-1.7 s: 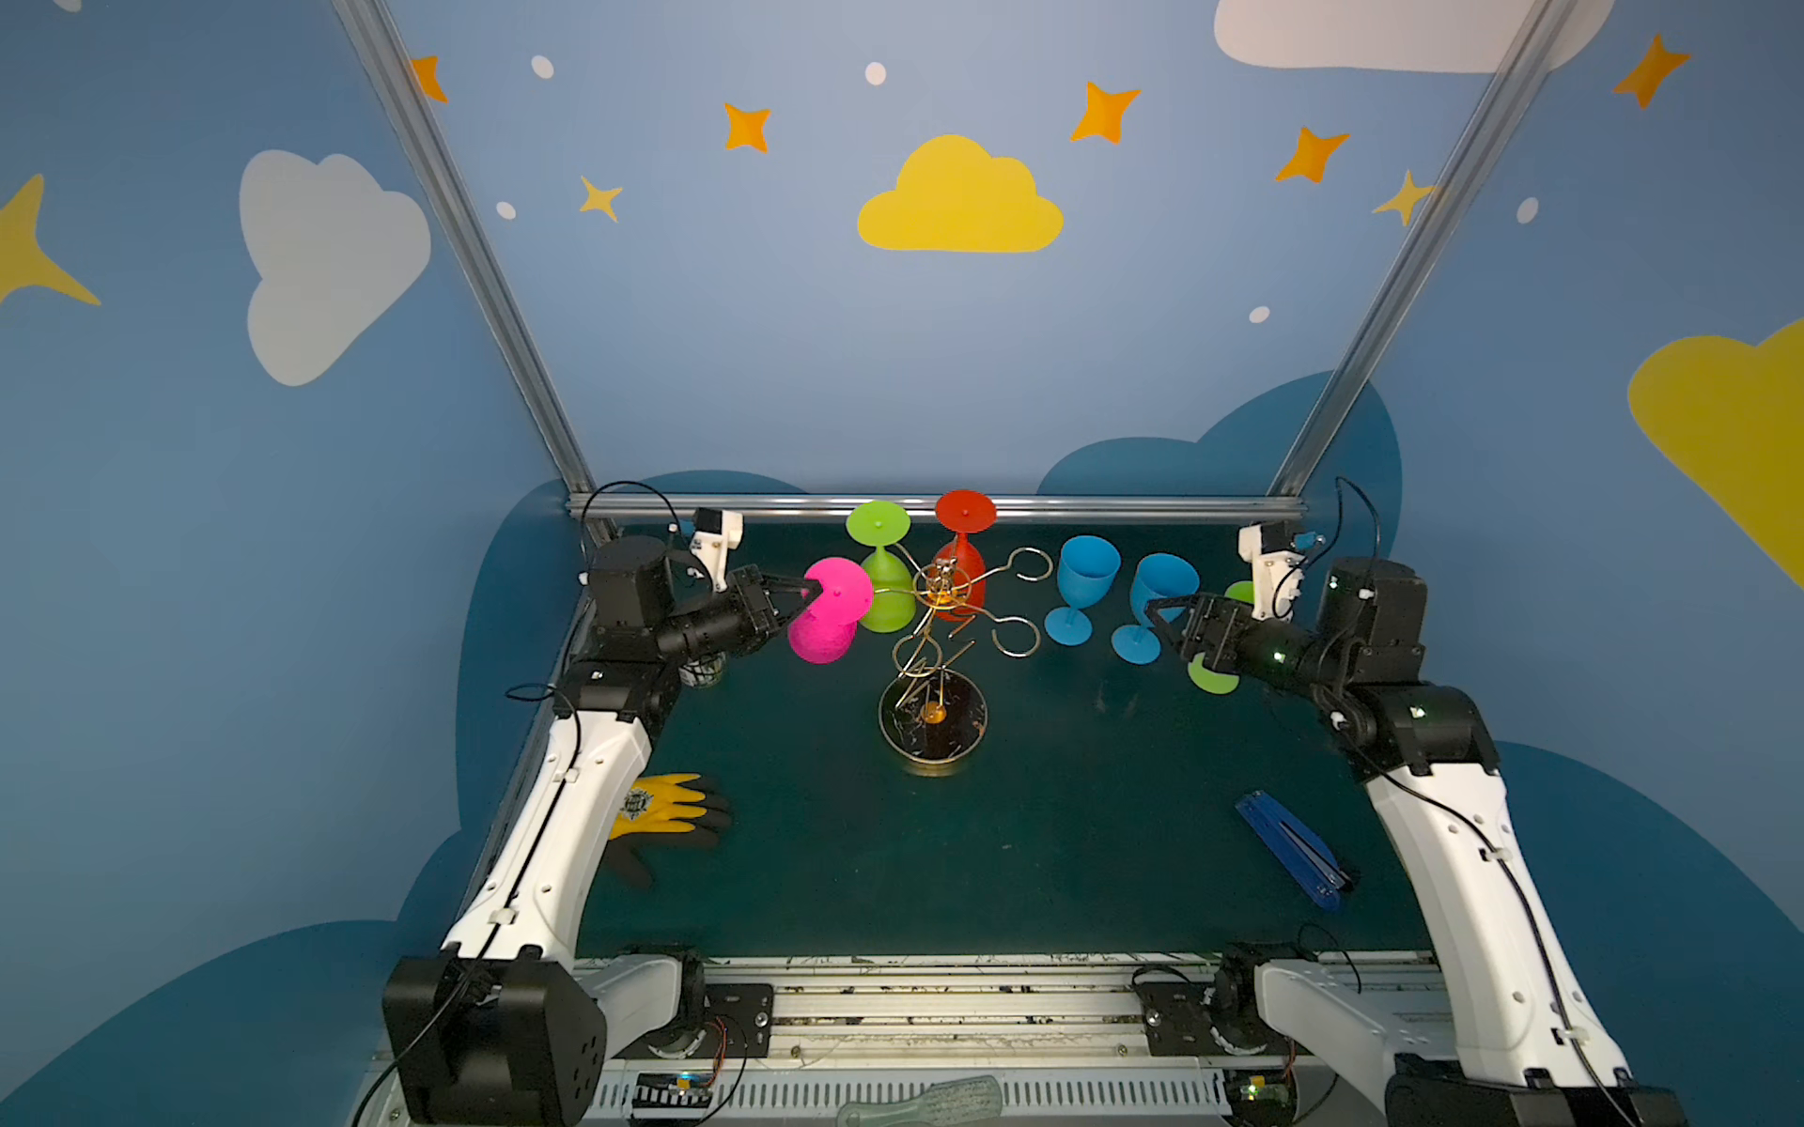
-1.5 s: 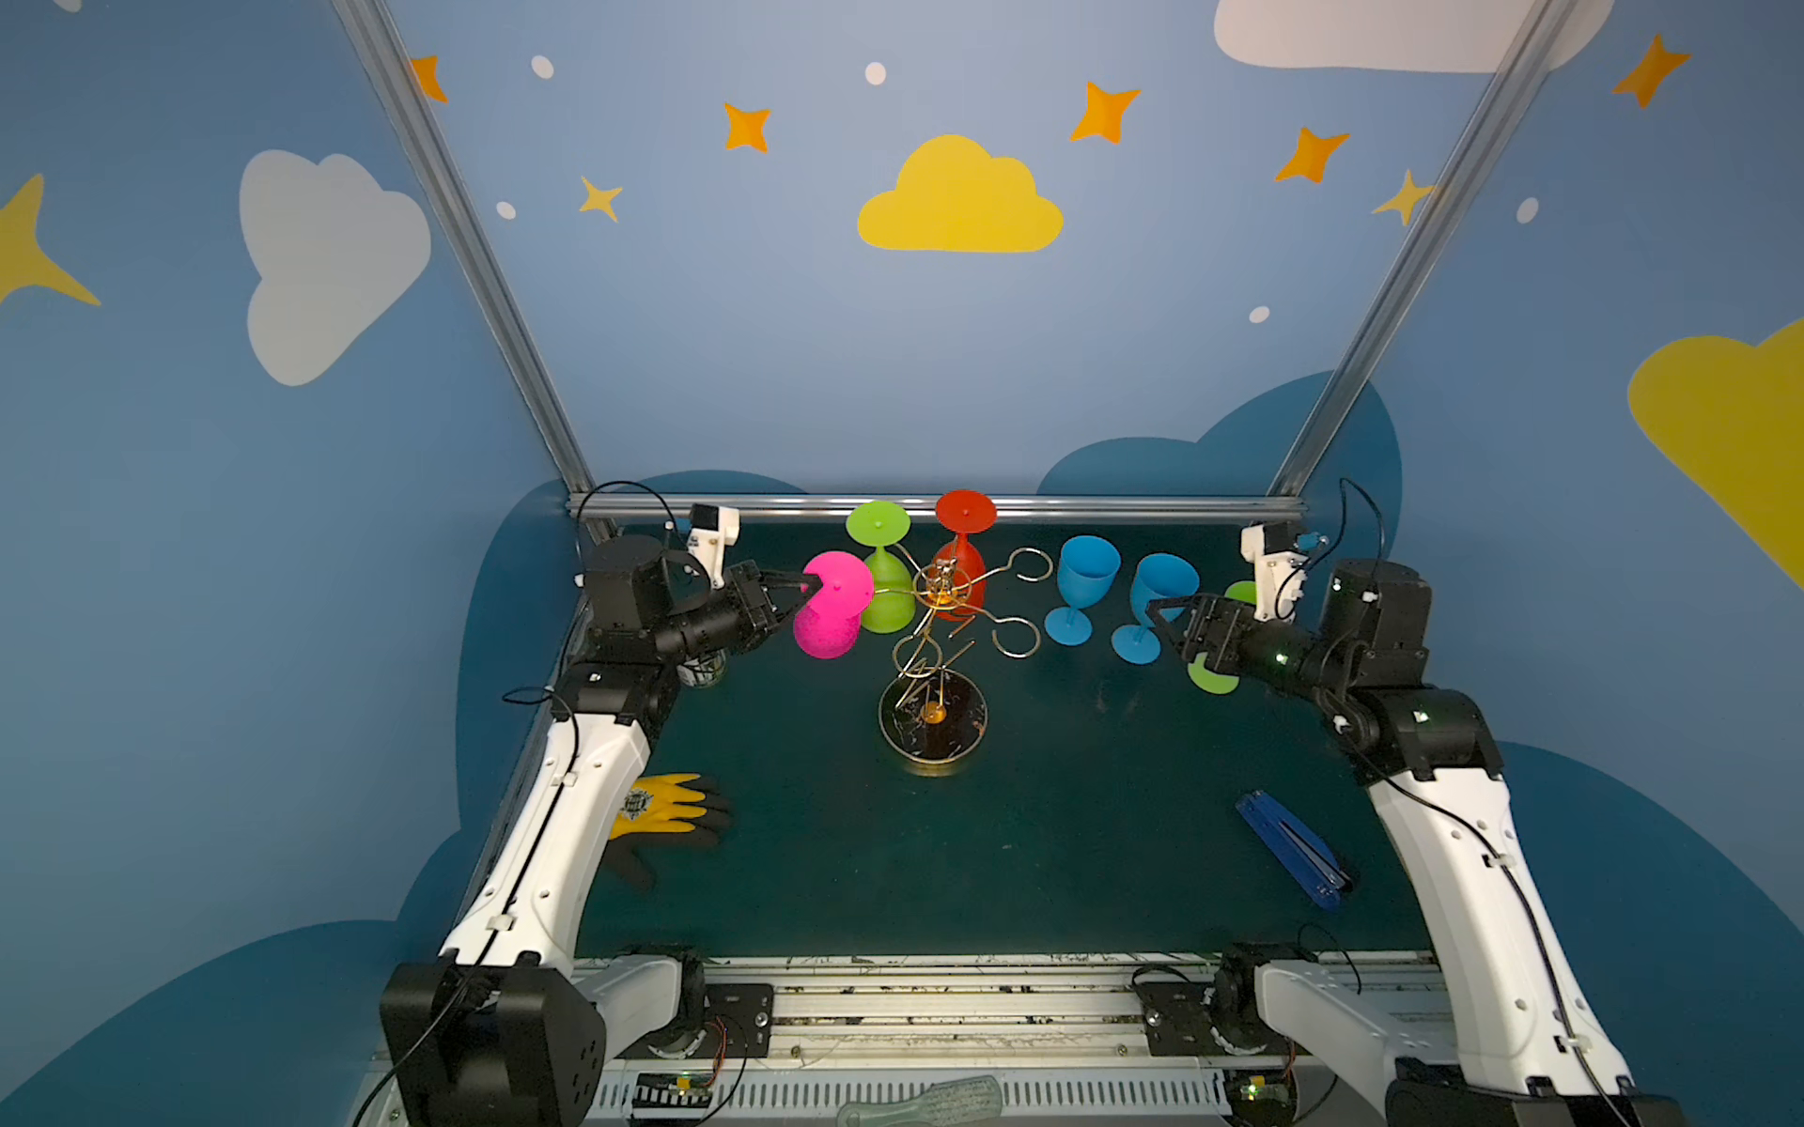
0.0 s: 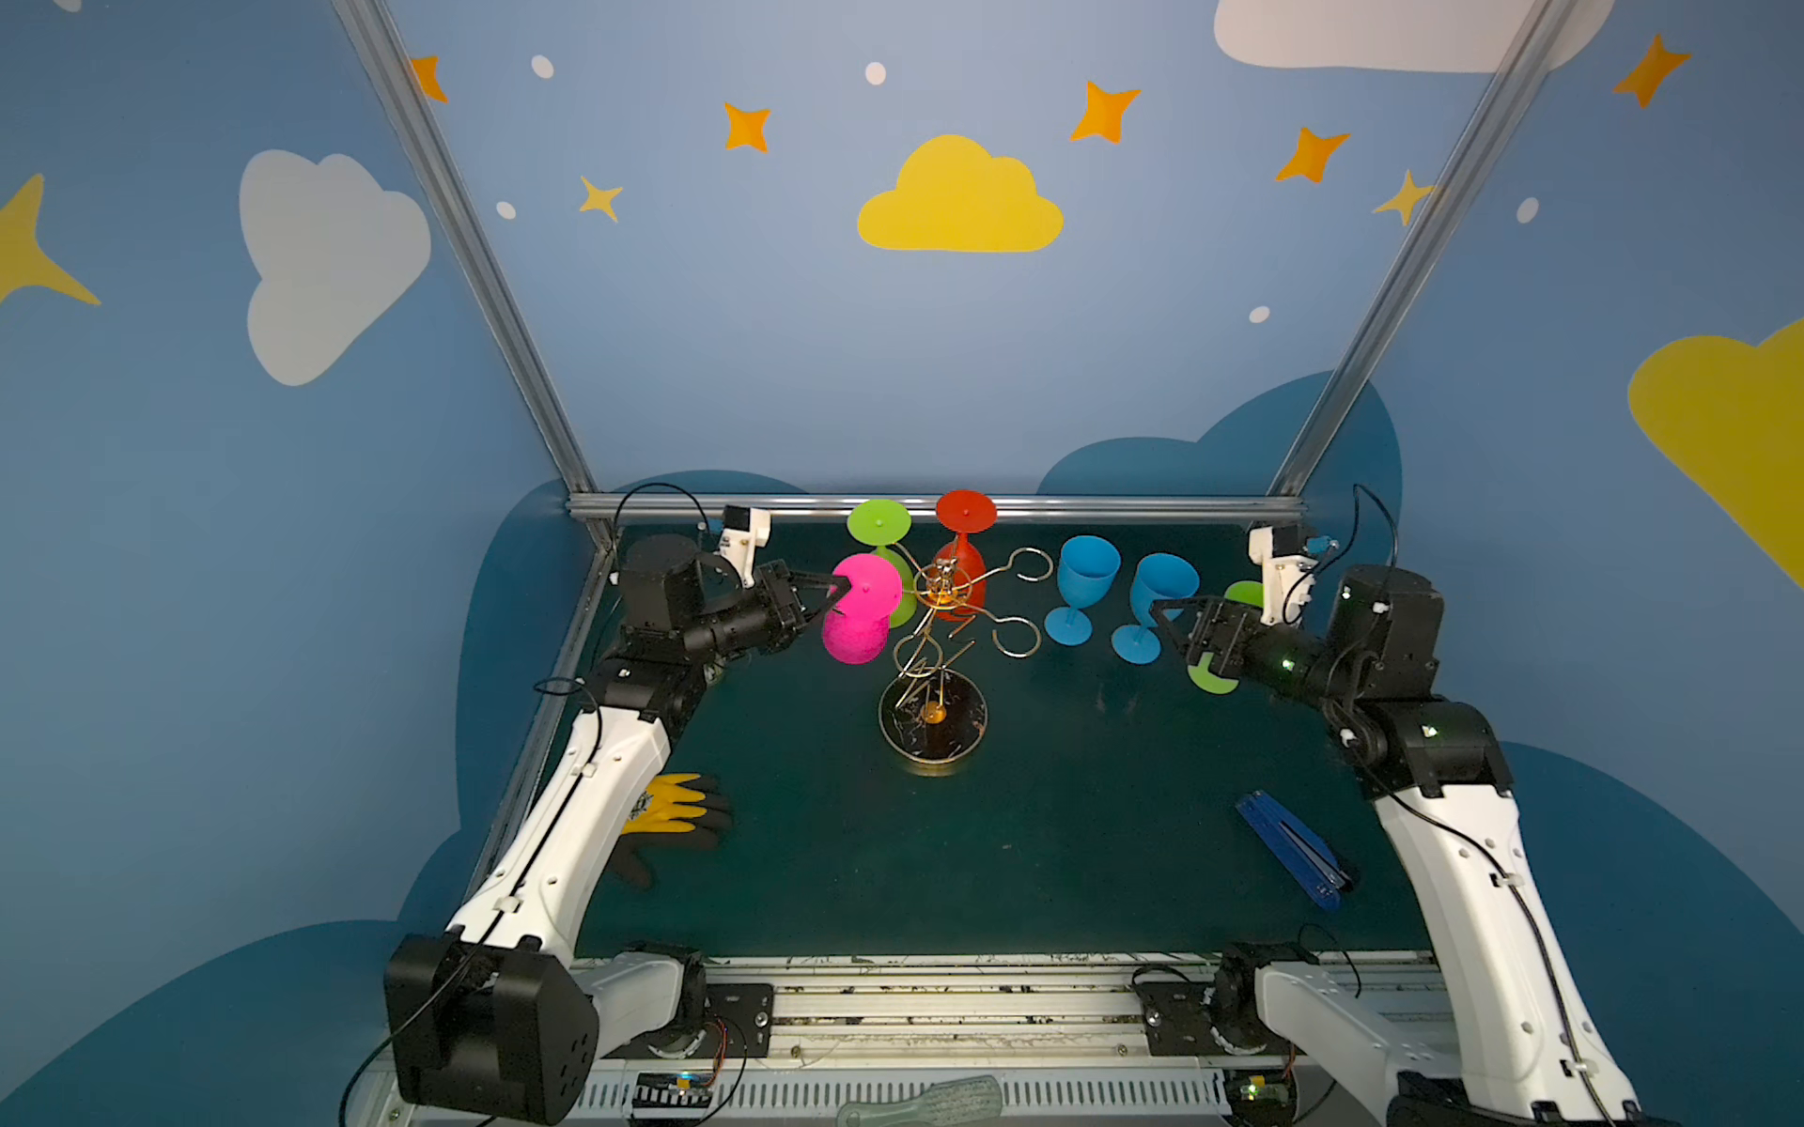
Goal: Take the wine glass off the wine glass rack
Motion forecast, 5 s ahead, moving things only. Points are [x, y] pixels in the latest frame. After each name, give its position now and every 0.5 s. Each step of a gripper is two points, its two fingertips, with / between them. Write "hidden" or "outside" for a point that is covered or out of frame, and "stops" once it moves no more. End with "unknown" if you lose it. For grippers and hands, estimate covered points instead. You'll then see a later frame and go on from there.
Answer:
pink wine glass: [857, 617] [857, 607] [847, 598] [826, 590] [790, 592] [788, 637] [820, 664] [846, 698] [867, 737] stops
left gripper: [851, 580]/[848, 589] [853, 570]/[850, 579] [847, 561]/[844, 569] [827, 554]/[824, 560] [782, 562]/[779, 568] [769, 608]/[766, 616] [788, 631]/[785, 638] [806, 665]/[803, 671] [821, 702]/[819, 711] stops
right gripper: [1153, 603]/[1156, 623] [1155, 603]/[1156, 623] [1156, 603]/[1156, 623] [1156, 603]/[1156, 623] [1155, 602]/[1155, 622] [1144, 605]/[1145, 624] [1111, 629]/[1099, 672] [1037, 663]/[1016, 730] [948, 695]/[928, 774] [902, 704]/[883, 780] [879, 703]/[861, 779]

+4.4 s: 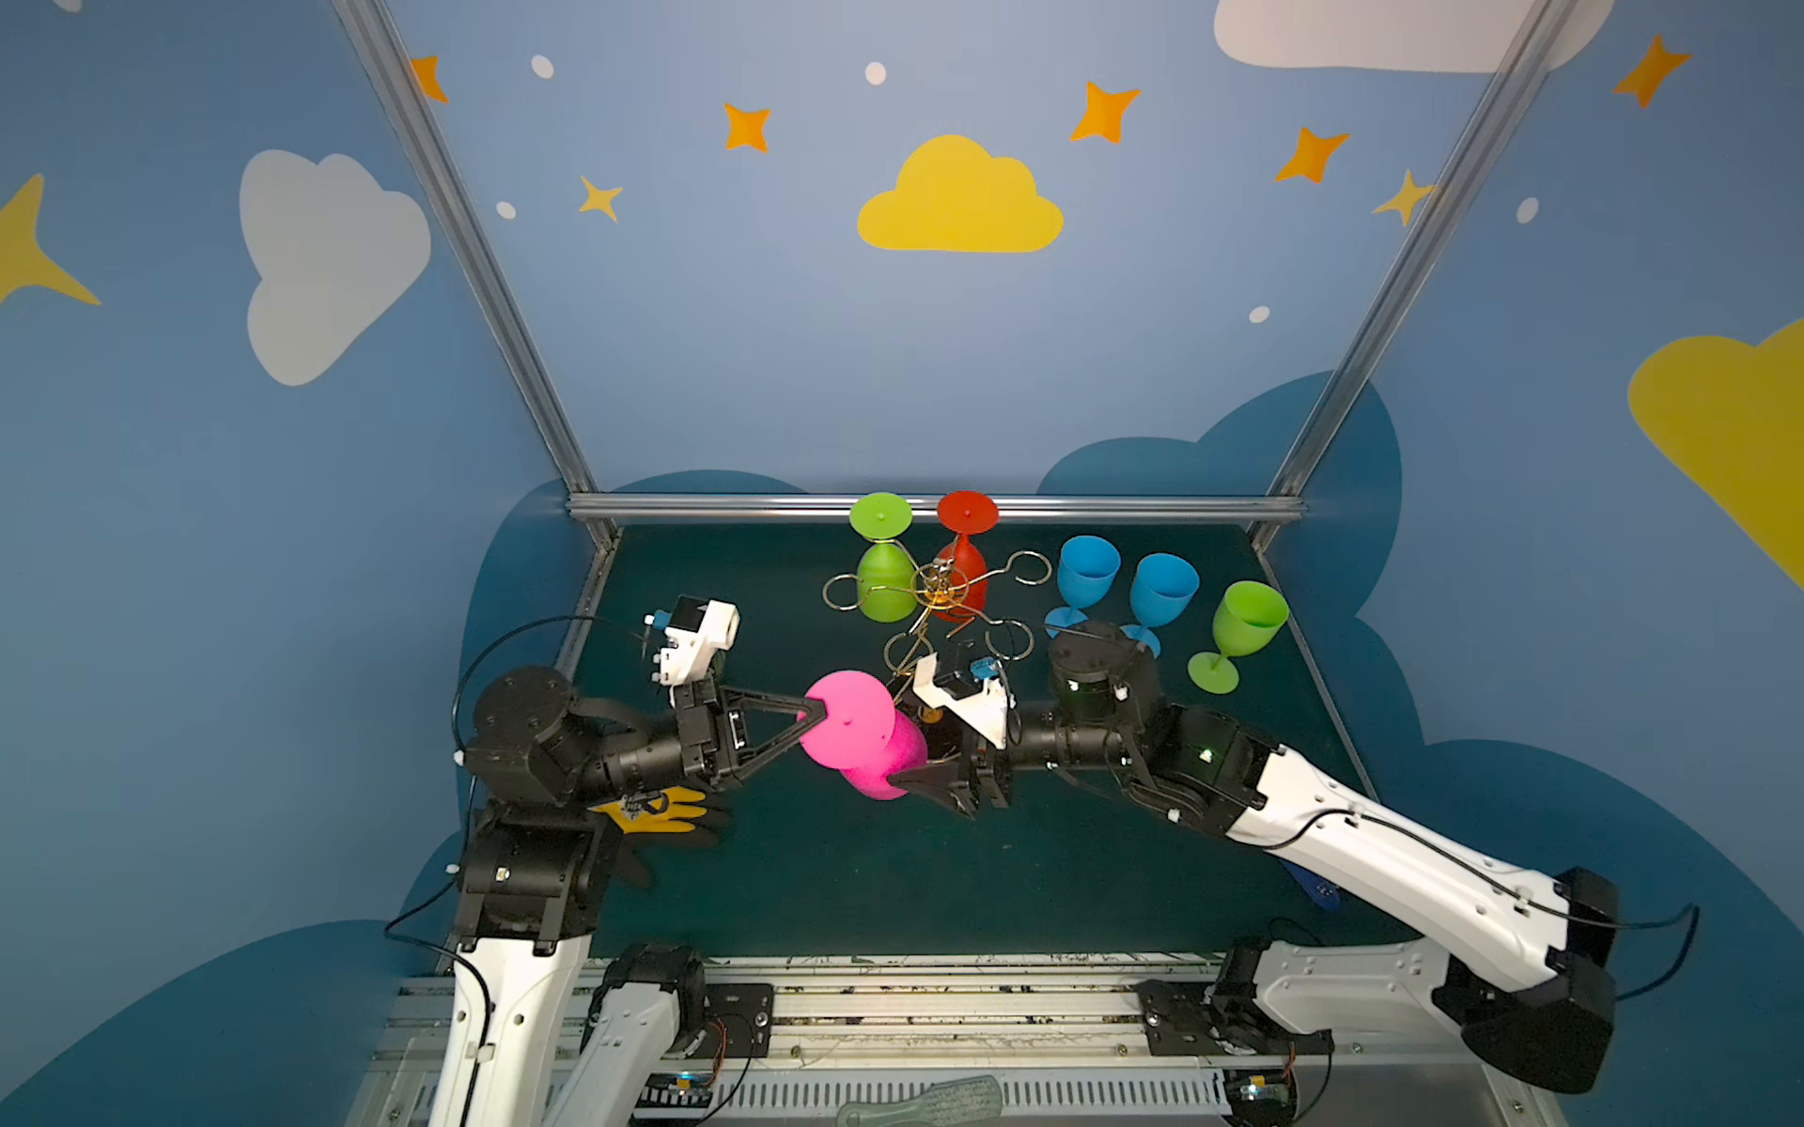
pink wine glass: [874, 744] [868, 738] [871, 729] [902, 710] [987, 684] [988, 678] [970, 677] [957, 664] [954, 633] [947, 603] [944, 602]
left gripper: [826, 704]/[826, 713] [826, 699]/[826, 707] [828, 689]/[826, 698] [824, 651]/[826, 669] [788, 594]/[814, 616] [820, 579]/[846, 610] [870, 575]/[888, 614] [890, 573]/[903, 611] [868, 576]/[878, 595] [848, 578]/[857, 586] [847, 581]/[855, 589]
right gripper: [908, 704]/[888, 780] [879, 704]/[862, 780] [877, 697]/[855, 771] [905, 686]/[881, 756] [992, 666]/[962, 720] [993, 659]/[963, 709] [973, 656]/[944, 704] [981, 640]/[950, 687] [1030, 606]/[994, 650] [1105, 583]/[1065, 620] [1056, 587]/[1023, 619]

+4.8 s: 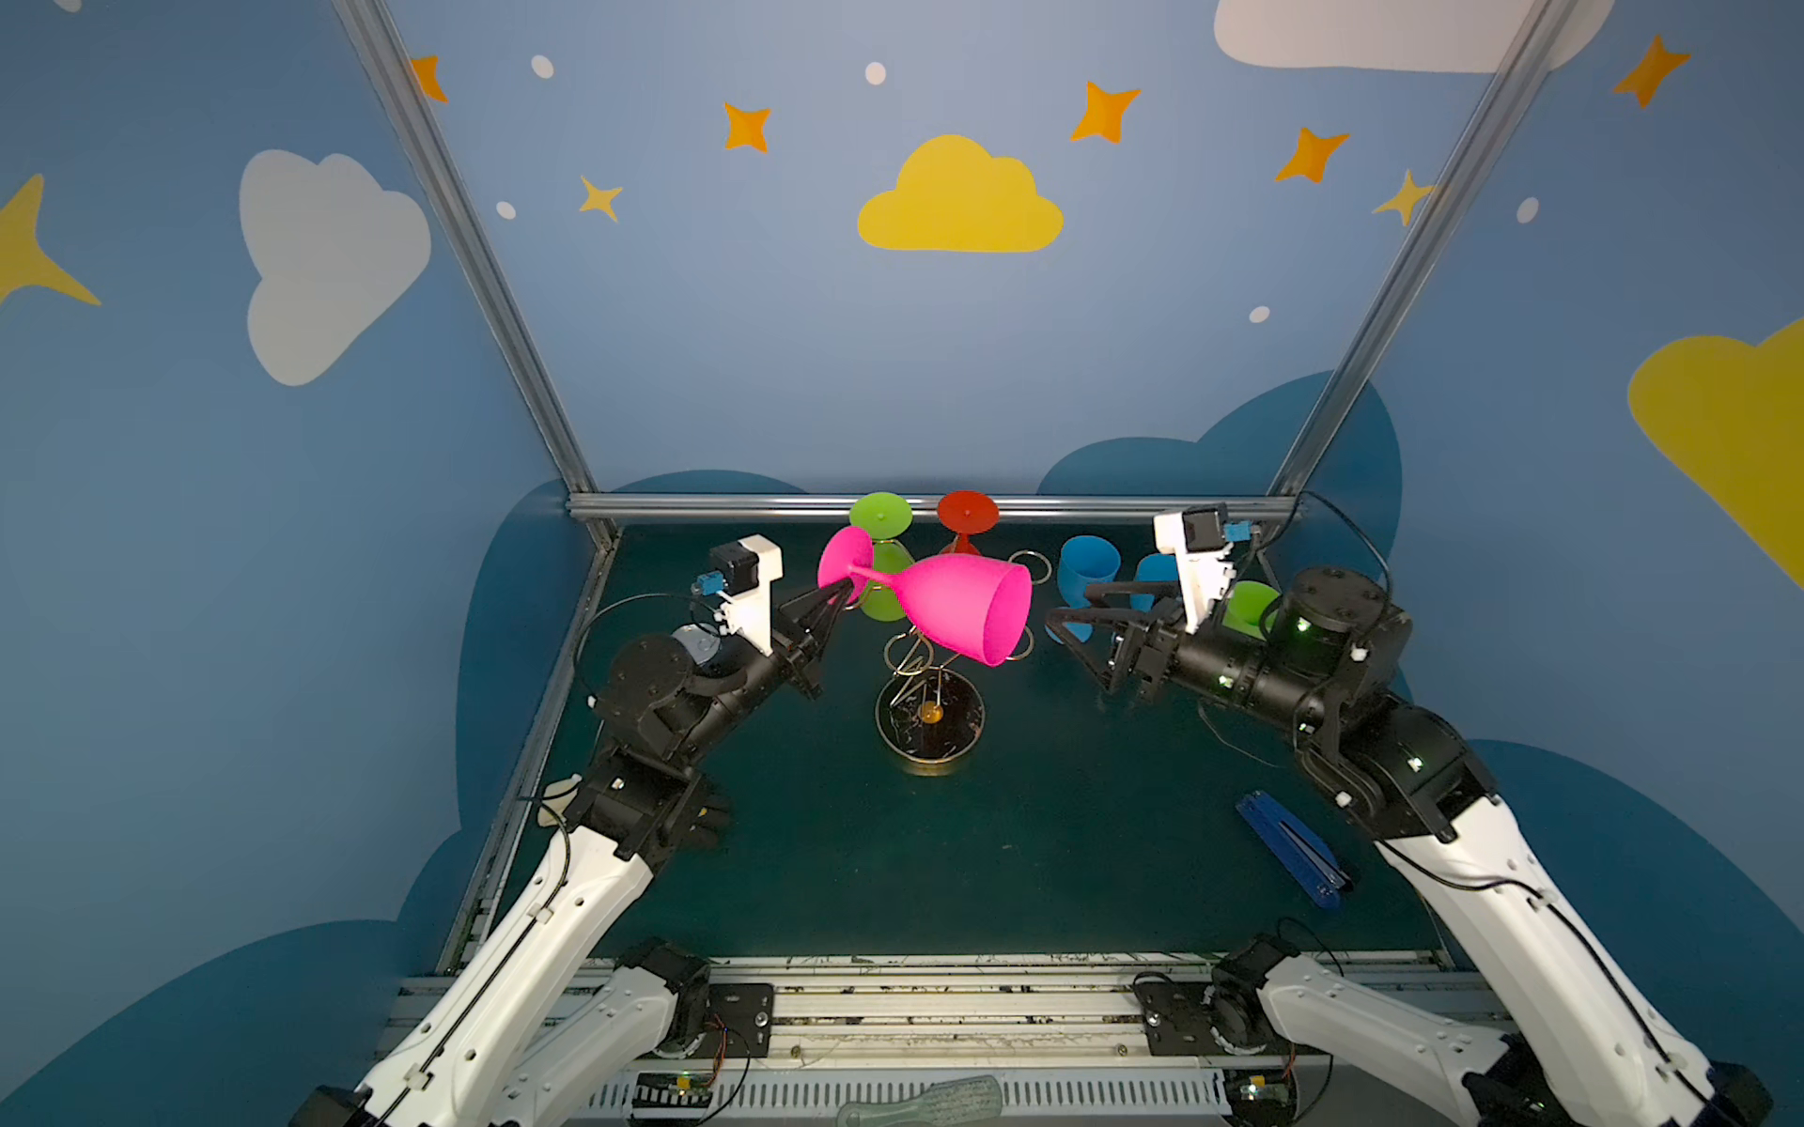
pink wine glass: [944, 600] [944, 606] [1045, 614] [1146, 622] [1155, 654] [1108, 686] [1085, 656] stops
left gripper: [846, 578]/[854, 586] [848, 586]/[857, 594] [819, 583]/[826, 593] [790, 579]/[796, 592] [750, 594]/[757, 609] [713, 616]/[721, 631] stops
right gripper: [1082, 586]/[1046, 620] [1018, 589]/[989, 617] [1114, 603]/[1094, 625] [1210, 617]/[1198, 633] [1203, 643]/[1197, 658] [1135, 662]/[1131, 678] [1107, 625]/[1101, 639] [1104, 607]/[1098, 623] [1101, 588]/[1095, 607] [1081, 565]/[1075, 584] [1034, 534]/[1030, 550]

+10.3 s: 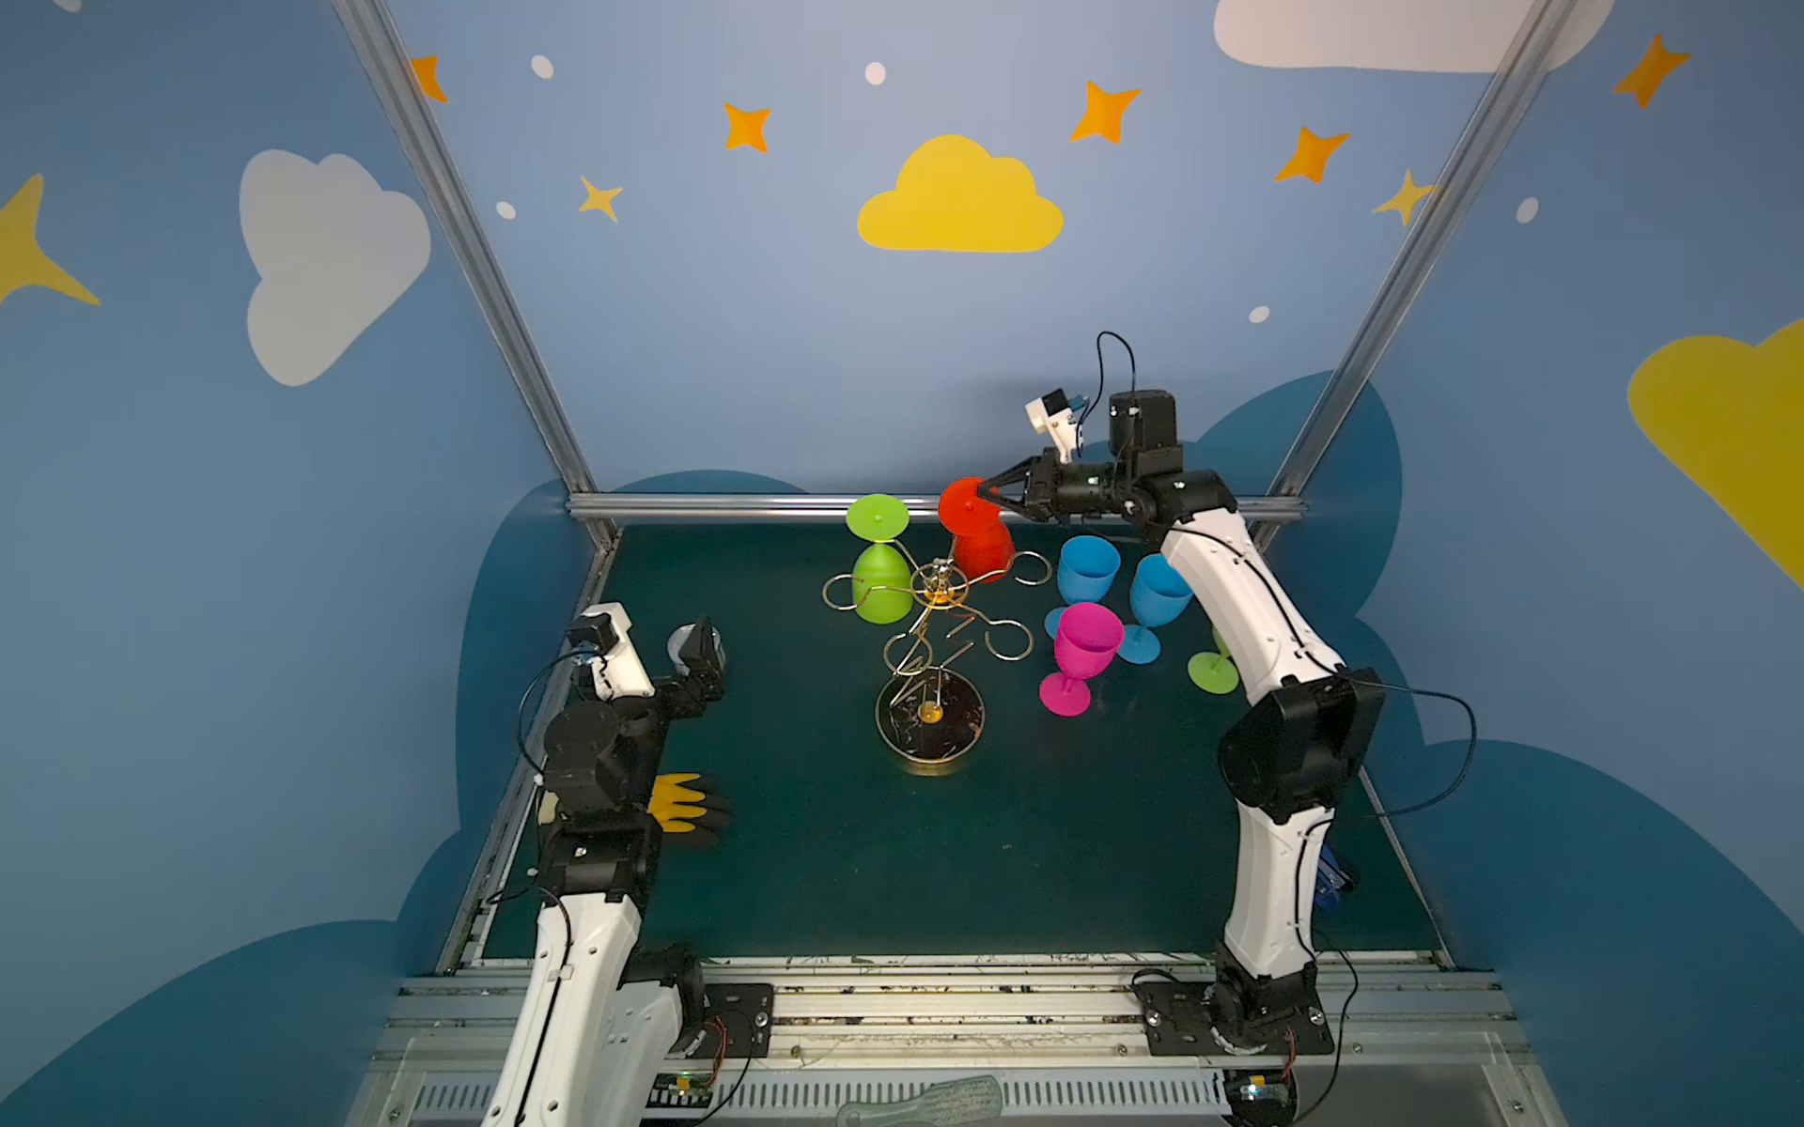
red wine glass: [978, 535] [973, 541] [978, 558] [999, 559] [1019, 560] [1044, 542] [1060, 525] [1041, 529] [1015, 539] [993, 523] [989, 527]
left gripper: [705, 614]/[713, 628] [705, 614]/[713, 628] [702, 614]/[710, 628] [702, 614]/[710, 628] [702, 614]/[710, 628] [771, 590]/[782, 609] [887, 549]/[901, 576] [949, 544]/[957, 566] [997, 549]/[998, 562] [993, 529]/[993, 538] [982, 512]/[982, 520]
right gripper: [978, 485]/[978, 493] [978, 487]/[978, 496] [981, 504]/[981, 513] [1004, 504]/[1004, 513] [1027, 504]/[1027, 513] [1057, 493]/[1057, 502] [1076, 488]/[1076, 497] [1056, 504]/[1056, 514] [1026, 525]/[1026, 536] [1077, 552]/[1047, 586] [1094, 543]/[1043, 603]

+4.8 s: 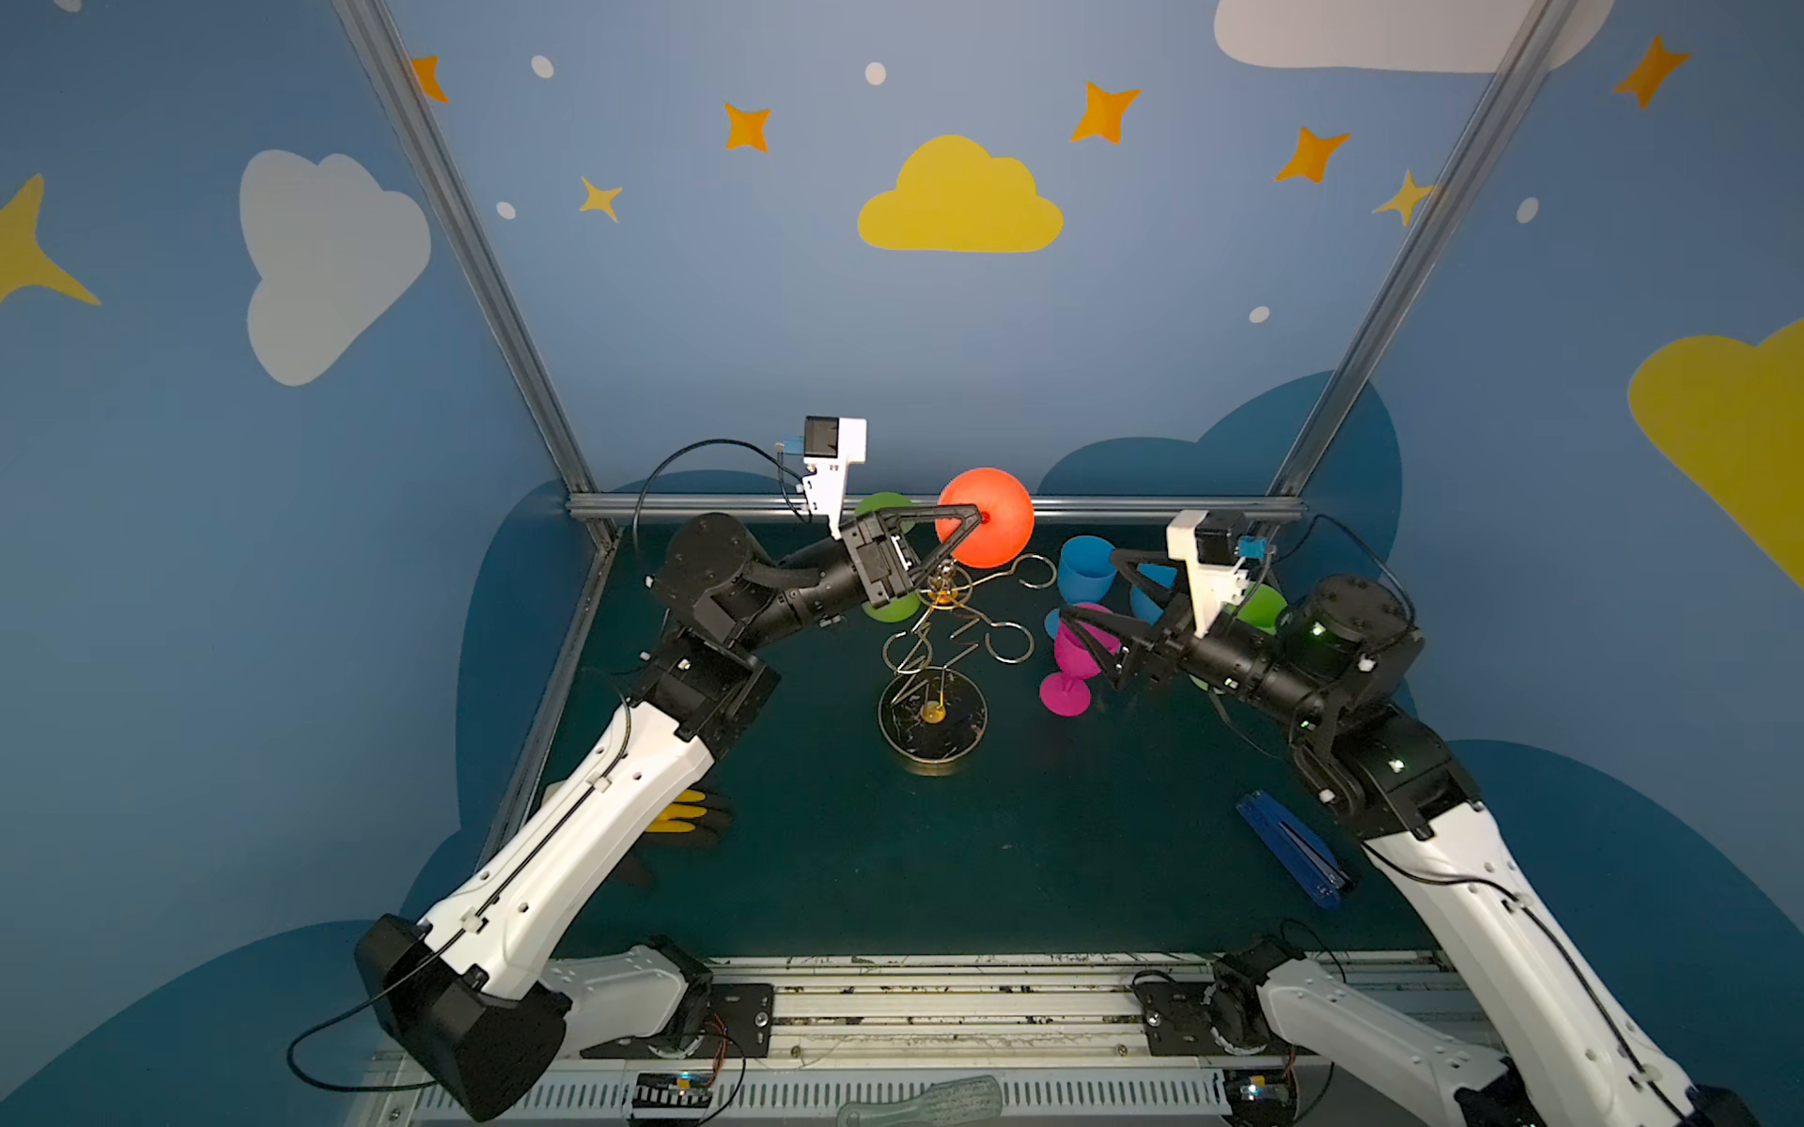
red wine glass: [984, 518] [996, 536] [1004, 544] [1014, 549] [1054, 552] [1084, 559] [1061, 596] [1046, 617] [1047, 612] [1021, 577] [1013, 568]
left gripper: [978, 510]/[978, 518] [987, 514]/[987, 522] [995, 517]/[993, 525] [997, 512]/[995, 526] [970, 494]/[985, 525] [935, 483]/[979, 539] [976, 501]/[1011, 559] [989, 524]/[1002, 546] [975, 527]/[983, 535] [925, 522]/[934, 530] [913, 521]/[921, 530]
right gripper: [1113, 555]/[1063, 611] [1067, 538]/[1019, 594] [1034, 545]/[992, 588] [1012, 551]/[976, 584] [1048, 552]/[1011, 579] [1076, 558]/[1040, 582] [1058, 588]/[1024, 616] [1041, 604]/[1006, 636] [1052, 583]/[1013, 620] [1101, 546]/[1077, 578] [1114, 549]/[1093, 576]

